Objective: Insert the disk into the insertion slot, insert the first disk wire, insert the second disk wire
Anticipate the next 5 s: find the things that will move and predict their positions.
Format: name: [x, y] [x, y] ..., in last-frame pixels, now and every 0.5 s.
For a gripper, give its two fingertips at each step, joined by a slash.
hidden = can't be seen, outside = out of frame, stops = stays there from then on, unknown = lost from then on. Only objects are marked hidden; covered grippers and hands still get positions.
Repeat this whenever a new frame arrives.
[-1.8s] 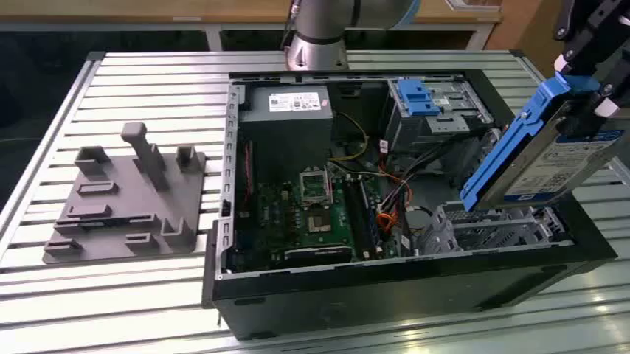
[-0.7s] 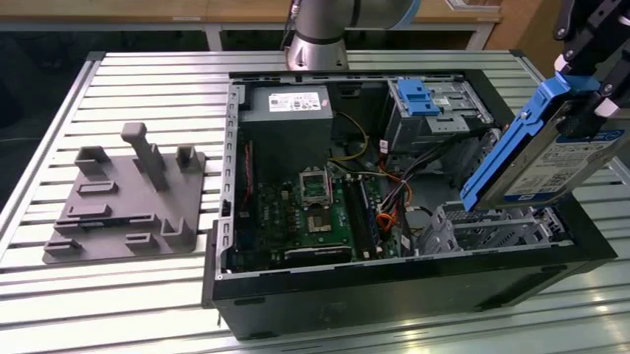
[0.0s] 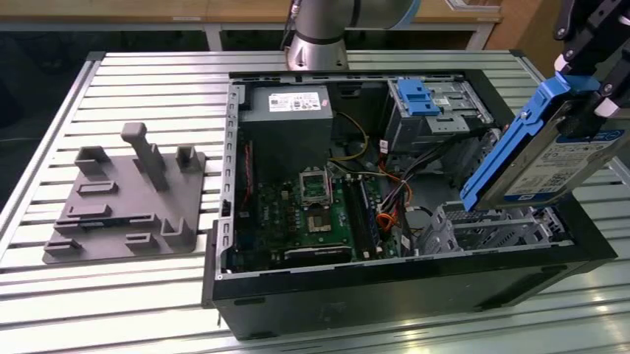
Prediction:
hard disk in blue caddy: [552, 146] [549, 141] [548, 139] [549, 138] [550, 138] [551, 138] [549, 140] [548, 142] [546, 145] [541, 149] [536, 154]
gripper: [548, 105]/[568, 127] [547, 103]/[566, 126] [544, 98]/[562, 121] [544, 98]/[561, 121] [544, 98]/[562, 121] [547, 98]/[565, 122] [547, 99]/[565, 122] [547, 101]/[564, 124] [541, 108]/[558, 131] [536, 115]/[552, 138] [530, 120]/[545, 143]

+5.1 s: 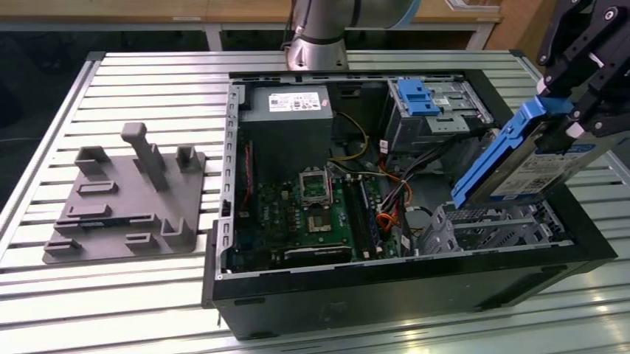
hard disk in blue caddy: [535, 154] [536, 157] [536, 157] [535, 158] [534, 158] [534, 159] [533, 160] [533, 160] [531, 162] stops
gripper: [530, 121]/[545, 143] [530, 124]/[545, 146] [530, 124]/[545, 146] [527, 126]/[544, 148] [527, 126]/[544, 148] [527, 127]/[543, 149] [527, 127]/[542, 149] [526, 128]/[541, 150] [524, 131]/[539, 153] [523, 133]/[537, 155] [521, 135]/[536, 157]

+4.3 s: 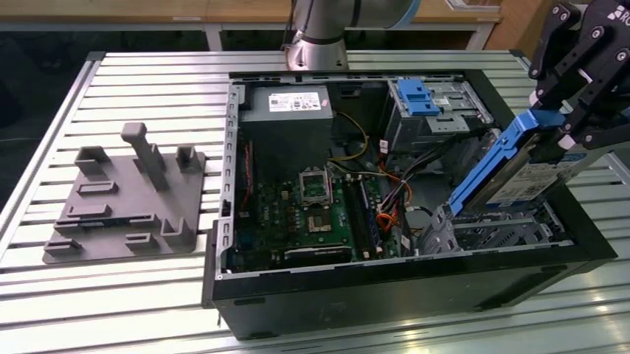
hard disk in blue caddy: [530, 163] [528, 165] [527, 167] [525, 169] [524, 171] [522, 173] [519, 177] [515, 182] [507, 192] [496, 205] [486, 218]
gripper: [523, 132]/[538, 154] [522, 134]/[536, 156] [521, 136]/[535, 158] [519, 138]/[533, 160] [517, 141]/[531, 162] [515, 144]/[529, 165] [512, 147]/[526, 169] [509, 152]/[522, 174] [504, 158]/[517, 180] [500, 164]/[512, 185] [499, 164]/[512, 188]

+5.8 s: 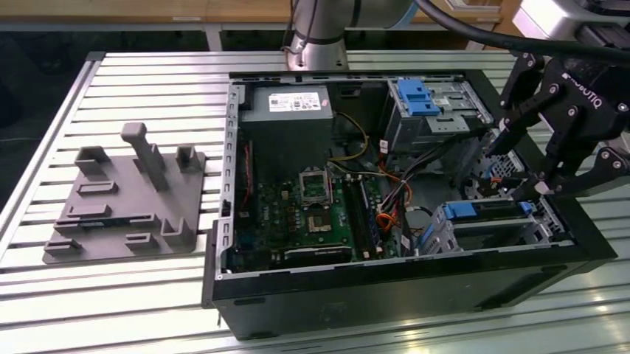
gripper: [496, 154]/[519, 195] [496, 154]/[520, 195] [496, 155]/[520, 195] [498, 154]/[521, 195] [506, 155]/[530, 195] [518, 153]/[543, 193] [524, 152]/[549, 191] [525, 153]/[548, 192] [524, 157]/[538, 183] [517, 151]/[528, 173] [521, 148]/[532, 168]

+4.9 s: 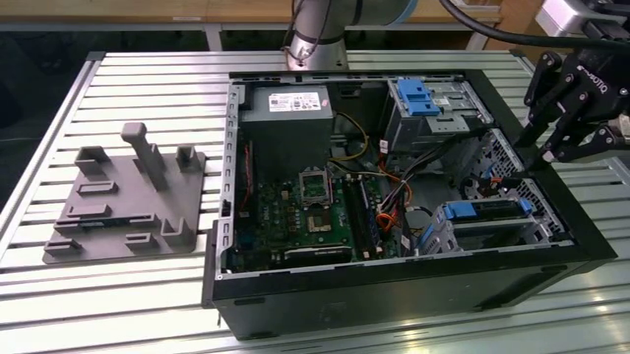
gripper: [519, 148]/[530, 168] [522, 151]/[533, 172] [517, 156]/[528, 176] [515, 159]/[527, 179] [514, 162]/[526, 182] [511, 165]/[522, 184] [511, 168]/[522, 187] [509, 170]/[520, 189] stops

